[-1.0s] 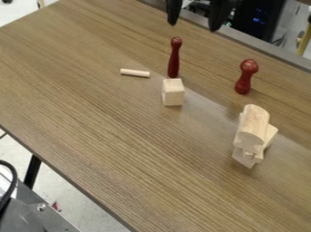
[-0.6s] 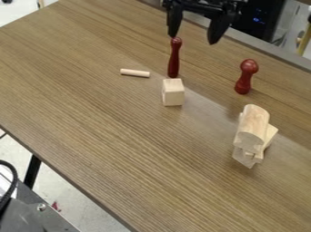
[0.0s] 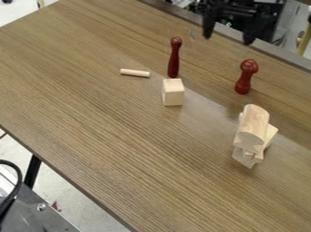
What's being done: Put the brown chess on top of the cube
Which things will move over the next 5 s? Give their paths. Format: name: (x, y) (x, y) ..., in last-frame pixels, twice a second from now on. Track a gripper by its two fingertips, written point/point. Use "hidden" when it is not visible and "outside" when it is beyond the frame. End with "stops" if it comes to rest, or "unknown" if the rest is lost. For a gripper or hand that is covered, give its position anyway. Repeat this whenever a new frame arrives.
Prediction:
stout reddish-brown chess piece: (246, 76) (246, 76) (246, 76) (246, 76) (246, 77) (241, 77) (219, 70) (198, 63) (176, 56) (175, 54) (175, 59)
black robot gripper: (207, 38)/(247, 45) (224, 49)/(263, 53) (228, 62)/(267, 66) (233, 69)/(271, 72) (236, 71)/(266, 74) (233, 72)/(255, 74) (210, 65)/(233, 66) (188, 59)/(212, 58) (165, 52)/(190, 50) (164, 51)/(189, 49) (164, 56)/(189, 53)

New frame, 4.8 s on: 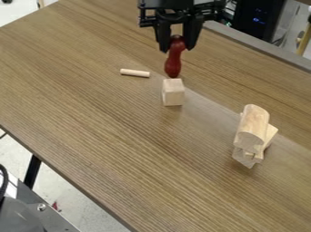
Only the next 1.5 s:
stout reddish-brown chess piece: (175, 55) (174, 64) (176, 70) (177, 72)
black robot gripper: (164, 52)/(190, 50) (165, 60)/(189, 58) (166, 67)/(190, 64) (161, 68)/(195, 65)

